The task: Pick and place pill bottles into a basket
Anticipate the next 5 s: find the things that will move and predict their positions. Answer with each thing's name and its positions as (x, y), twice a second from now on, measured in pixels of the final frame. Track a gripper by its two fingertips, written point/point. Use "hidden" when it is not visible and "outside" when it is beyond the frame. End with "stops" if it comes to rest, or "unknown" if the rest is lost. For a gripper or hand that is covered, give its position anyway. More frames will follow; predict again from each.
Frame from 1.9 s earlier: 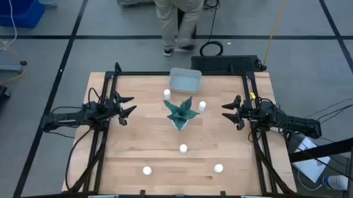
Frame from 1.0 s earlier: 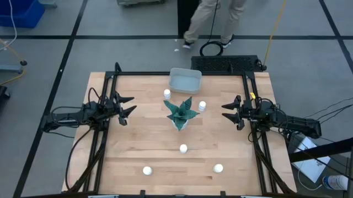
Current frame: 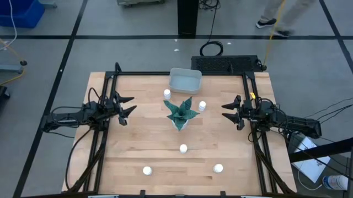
robot's right gripper: (220, 115)/(220, 108) (229, 107)/(227, 101) (225, 108)/(223, 103) (210, 110)/(212, 104) (207, 100)/(212, 92) (201, 102)/(207, 94) (199, 104)/(205, 95) (200, 105)/(206, 97) (199, 107)/(205, 99) (200, 106)/(204, 100) (199, 103)/(202, 99)

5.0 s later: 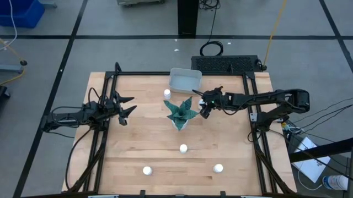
white pill bottle: (202, 105) (206, 83) (200, 71) (197, 71) (195, 73) (192, 76) (192, 78) stops
robot's right gripper: (199, 103)/(202, 99) (204, 82)/(208, 78) (201, 71)/(205, 67) (188, 64)/(192, 60) (191, 68)/(194, 65) (190, 76)/(192, 72) (189, 78)/(192, 75) (189, 79)/(192, 74) (189, 75)/(193, 70) (198, 70)/(199, 69) (204, 75)/(204, 75)

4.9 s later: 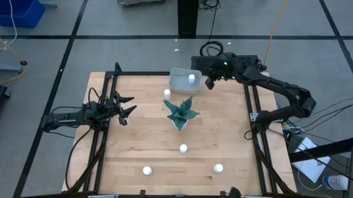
robot's right gripper: (203, 73)/(203, 73) (209, 90)/(209, 90) (210, 121)/(210, 121) (211, 135)/(211, 135) (201, 150)/(201, 147) (203, 166)/(205, 153) (214, 165)/(218, 156) (215, 170)/(220, 161) (217, 172)/(221, 163) (216, 171)/(220, 163) (216, 169)/(219, 163)

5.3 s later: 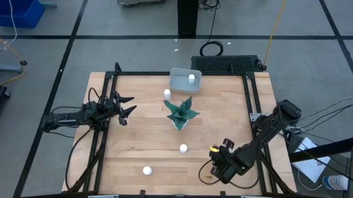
white pill bottle: hidden (210, 122) (203, 95) (197, 81) (192, 68) hidden hidden hidden hidden hidden hidden
robot's right gripper: (213, 157)/(215, 152) (211, 121)/(215, 116) (198, 92)/(202, 86) (191, 75)/(195, 70) (190, 68)/(193, 64) (192, 75)/(195, 72) (192, 80)/(194, 77) (191, 86)/(193, 82) (189, 87)/(192, 83) (188, 87)/(191, 83) (191, 82)/(194, 77)

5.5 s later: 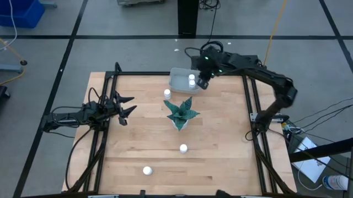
robot's left gripper: (134, 98)/(137, 106) (134, 98)/(137, 106) (134, 98)/(137, 106) (134, 98)/(137, 106) (134, 98)/(137, 106) (134, 98)/(137, 106) (134, 98)/(136, 105) (132, 93)/(134, 99) (130, 91)/(132, 94) (134, 112)/(134, 112) (140, 131)/(140, 131)
robot's right gripper: (199, 77)/(200, 74) (207, 93)/(207, 93) (217, 113)/(217, 113) (224, 119)/(224, 119) stops

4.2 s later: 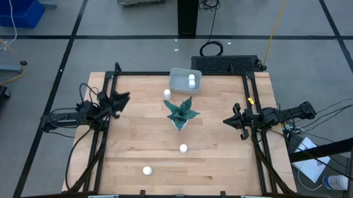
robot's left gripper: (131, 94)/(130, 99) (135, 120)/(135, 120) (141, 140)/(141, 140) (140, 163)/(140, 163) (144, 164)/(144, 165) (145, 163)/(144, 172) (148, 164)/(146, 177) (149, 165)/(148, 178) (150, 164)/(149, 177) (149, 165)/(148, 176) (150, 165)/(150, 172)

